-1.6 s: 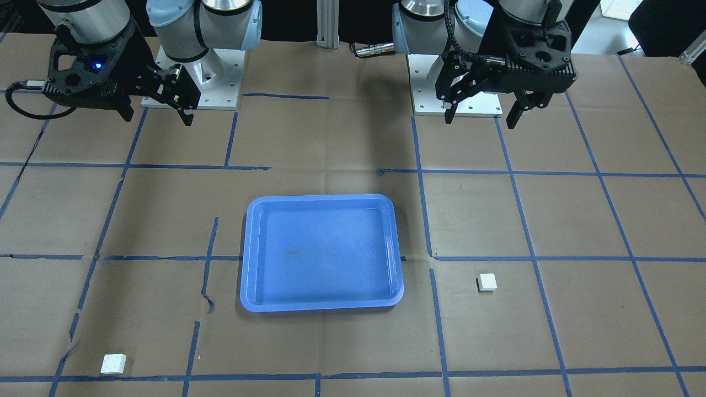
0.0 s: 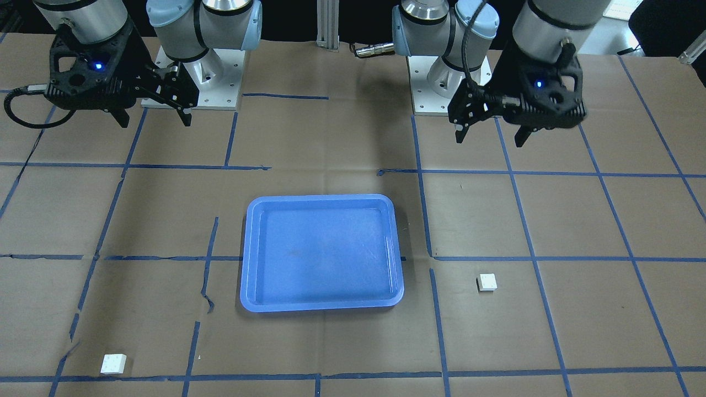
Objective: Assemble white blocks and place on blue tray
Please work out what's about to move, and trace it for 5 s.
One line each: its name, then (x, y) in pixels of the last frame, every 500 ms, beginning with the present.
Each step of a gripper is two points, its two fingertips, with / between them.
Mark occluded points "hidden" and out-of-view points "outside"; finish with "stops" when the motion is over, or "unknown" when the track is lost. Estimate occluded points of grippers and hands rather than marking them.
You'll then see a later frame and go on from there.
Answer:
white block: (487, 282) (487, 282) (487, 282) (486, 283) (485, 284) (484, 285) (483, 287) hidden hidden (340, 254) (329, 254)
robot's left gripper: (517, 154)/(464, 150) (533, 246)/(487, 243) (528, 290)/(487, 286) (516, 294)/(477, 290) (501, 285)/(471, 282) (493, 284)/(477, 282) (481, 288)/(465, 283) (412, 273)/(400, 262) (368, 260)/(364, 246) (337, 260)/(336, 245) (327, 258)/(327, 243)
robot's right gripper: (186, 124)/(129, 128) (174, 123)/(116, 144) (155, 123)/(107, 157) (122, 156)/(87, 201) (51, 225)/(24, 282) (33, 292)/(14, 352) (72, 325)/(57, 381) (94, 341)/(79, 394) (111, 338)/(98, 387) (115, 337)/(103, 384) (117, 351)/(112, 372)

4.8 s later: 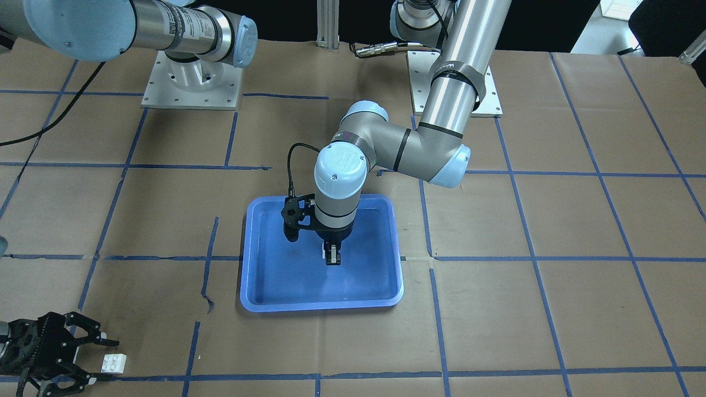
white block: (113, 364) (108, 354) (103, 344) (111, 327) (167, 291) (239, 276) (283, 266) (294, 260) (305, 255) (311, 255) (313, 256)
robot's left gripper: (328, 259)/(328, 244) (328, 262)/(327, 235) (330, 263)/(327, 227) (331, 264)/(327, 227) (373, 233)/(359, 194) (415, 178)/(393, 139) (442, 157)/(414, 120) (483, 141)/(437, 113) (507, 120)/(451, 113) (511, 109)/(457, 111) (511, 108)/(458, 111)
robot's right gripper: (117, 346)/(110, 375) (114, 353)/(109, 372) (97, 352)/(91, 372) (112, 315)/(107, 335) (171, 280)/(167, 298) (247, 268)/(244, 285) (296, 254)/(293, 268) (304, 249)/(302, 262) (309, 246)/(306, 260) (313, 248)/(311, 261) (314, 250)/(312, 263)

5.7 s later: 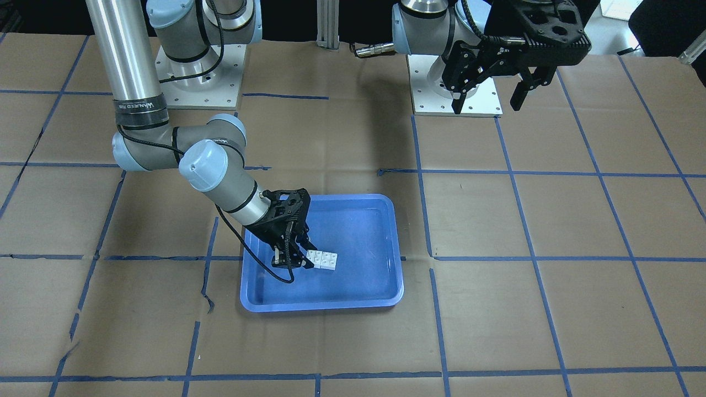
robot's right gripper: (315, 252)/(312, 265) (316, 253)/(313, 266) (316, 253)/(313, 267) (316, 253)/(314, 267) (316, 254)/(314, 267) (316, 254)/(314, 267) (316, 254)/(313, 267) (317, 252)/(313, 268) (317, 251)/(312, 270) (304, 242)/(291, 279) (275, 232)/(246, 266)

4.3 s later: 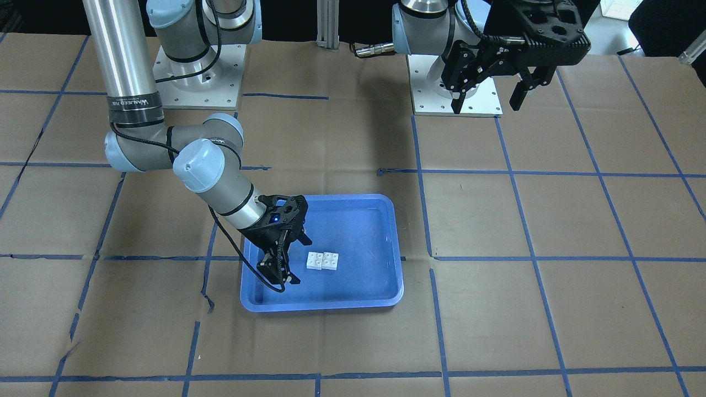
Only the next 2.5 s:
robot's right gripper: (310, 245)/(300, 279) (287, 235)/(265, 271) (250, 221)/(209, 245) (204, 186)/(153, 193) (188, 141)/(132, 139) (193, 131)/(138, 129)

